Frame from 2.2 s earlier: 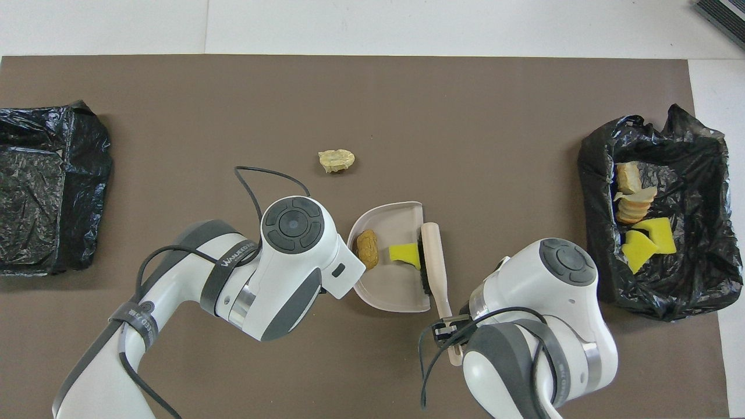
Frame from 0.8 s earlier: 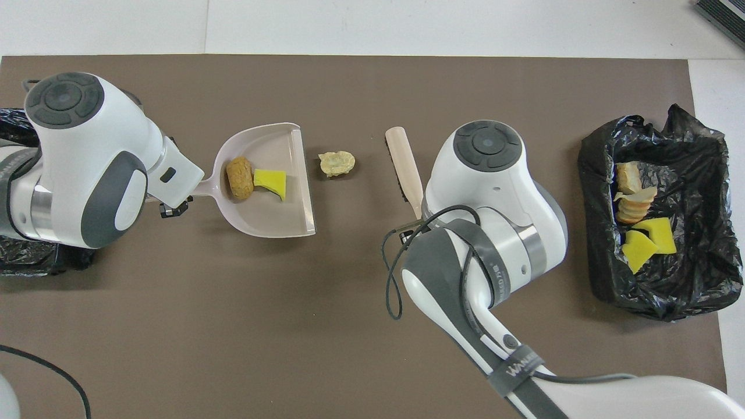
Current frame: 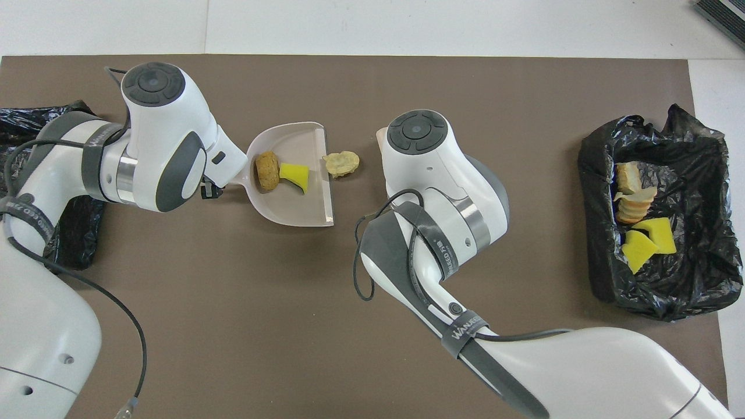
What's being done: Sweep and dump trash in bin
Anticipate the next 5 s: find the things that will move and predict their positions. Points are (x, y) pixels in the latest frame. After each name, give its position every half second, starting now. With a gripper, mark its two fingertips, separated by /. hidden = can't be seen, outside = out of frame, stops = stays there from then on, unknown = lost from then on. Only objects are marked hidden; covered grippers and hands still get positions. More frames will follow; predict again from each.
beige dustpan: (286, 175) (313, 190) (335, 202) (339, 205) (332, 198) (271, 175) (189, 162) (76, 181) (12, 200) (2, 197) (0, 192)
beige hand brush: hidden hidden (395, 206) (386, 206) (399, 214) (393, 273) (382, 314) (372, 317) stops
yellow sponge piece: (294, 177) (323, 191) (346, 203) (348, 215) (339, 208) (280, 187) (200, 176) (84, 195) (21, 214) hidden (1, 201)
brown nugget: (267, 170) (296, 186) (319, 199) (322, 209) (312, 204) (250, 182) (167, 169) (58, 183) (0, 198) hidden hidden
pale yellow food scrap: (341, 163) (365, 170) (377, 177) (349, 184) (338, 180) (278, 154) (197, 137) (86, 153) (18, 171) (1, 167) (0, 161)
robot's left gripper: (218, 184)/(218, 170) (254, 196)/(254, 183) (274, 216)/(273, 202) (278, 225)/(276, 212) (268, 219)/(265, 205) (211, 197)/(209, 183) (115, 183)/(114, 168) outside outside outside outside
robot's right gripper: (424, 237)/(412, 240) (429, 233)/(417, 236) (412, 244)/(400, 246) (401, 251)/(388, 252) (419, 267)/(404, 269) (417, 343)/(402, 344) (392, 366)/(378, 366) (382, 366)/(369, 367) (391, 362)/(358, 364) (418, 307)/(373, 306) (457, 256)/(410, 255)

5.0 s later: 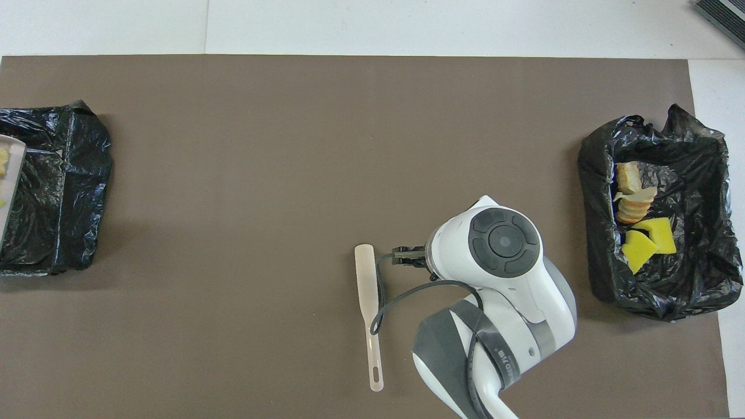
beige dustpan: (0, 192) hidden hidden hidden hidden (144, 154) (214, 151) (292, 155) (338, 158) (350, 160) (350, 161)
yellow sponge piece: (0, 200) (12, 218) (14, 221) (14, 221) (14, 221) (14, 221) hidden (14, 221) stops
robot's left gripper: outside outside outside outside outside (76, 206)/(63, 193) (184, 209)/(168, 204) (299, 210)/(284, 210) (352, 207)/(338, 208) (363, 195)/(333, 199) (311, 172)/(265, 181)
robot's right gripper: (456, 258)/(409, 257) (515, 212)/(464, 212) (669, 190)/(609, 191) (714, 209)/(648, 207) (697, 209)/(633, 210) stops

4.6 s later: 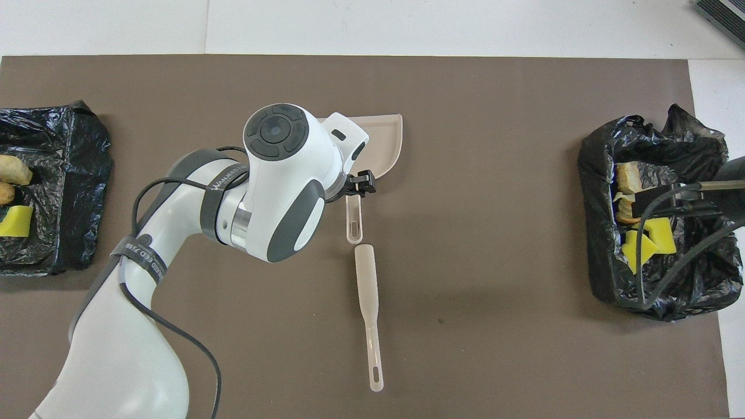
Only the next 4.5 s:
robot's left gripper: (360, 190)/(320, 196) (292, 167)/(245, 176) (174, 164)/(124, 160) (93, 194)/(36, 182) (67, 206)/(6, 194) (76, 210)/(15, 195) (80, 206)/(17, 197) (87, 201)/(22, 194) (87, 207)/(22, 200) (80, 209)/(15, 202)

